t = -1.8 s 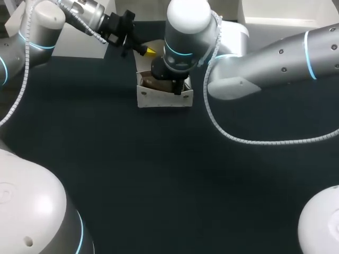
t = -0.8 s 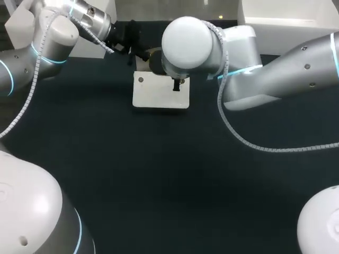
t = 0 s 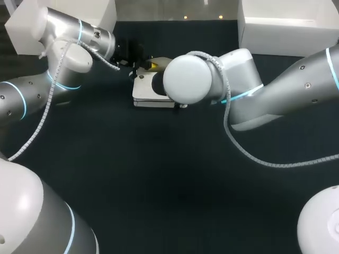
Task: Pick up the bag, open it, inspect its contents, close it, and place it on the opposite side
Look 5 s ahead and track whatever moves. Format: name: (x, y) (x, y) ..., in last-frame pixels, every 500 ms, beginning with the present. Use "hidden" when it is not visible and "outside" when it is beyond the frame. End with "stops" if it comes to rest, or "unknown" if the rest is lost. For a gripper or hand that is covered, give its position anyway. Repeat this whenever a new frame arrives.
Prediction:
robot's left gripper: (154, 63) (155, 64) (156, 65) (157, 66) (158, 66) (158, 67) (158, 69) (157, 71) (156, 69) (154, 79) (155, 79)
robot's right gripper: (179, 86) (178, 88) (176, 96) (177, 96) (178, 94) stops

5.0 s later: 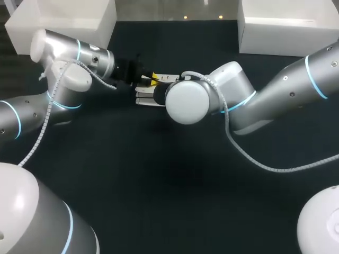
robot's left gripper: (155, 79) (155, 81) (156, 78) (156, 79) (155, 75) (147, 68) (139, 67) (130, 71) (134, 70) (131, 65) (131, 68)
robot's right gripper: (178, 93) (179, 93) (178, 92) (178, 93) (177, 93) (181, 93) (178, 82) (185, 77) (185, 77) (194, 71) (190, 74)

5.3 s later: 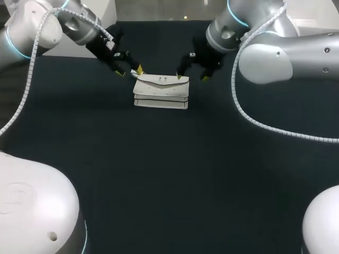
robot's left gripper: (130, 70) (129, 73) (132, 71) (133, 72) (137, 73) (138, 76) (140, 78) stops
robot's right gripper: (192, 76) (196, 81) (193, 77) (189, 80) (185, 84) (185, 81) (185, 81) (185, 83) stops

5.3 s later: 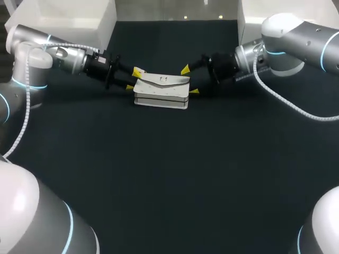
white handbag: (162, 91) (162, 91) (162, 91) (158, 90) (145, 89) (132, 88) (114, 88) (94, 88) (75, 86) (63, 84) (55, 82)
robot's left gripper: (135, 80) (132, 85) (135, 86) (132, 85) (112, 85) (106, 84) (92, 83) (66, 83) (47, 82) (36, 81) (26, 78)
robot's right gripper: (189, 82) (199, 79) (202, 79) (209, 80) (218, 75) (218, 75) (232, 73) (249, 67) (259, 65) (262, 65) (262, 65)

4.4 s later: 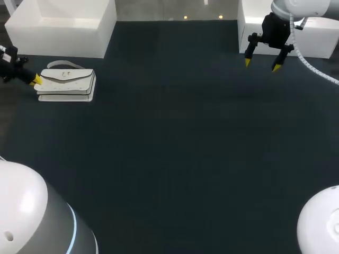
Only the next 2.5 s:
white handbag: (65, 84) (56, 82) (55, 80) stops
robot's left gripper: (38, 82) (28, 79) (27, 77) (23, 72) (24, 62) (46, 64)

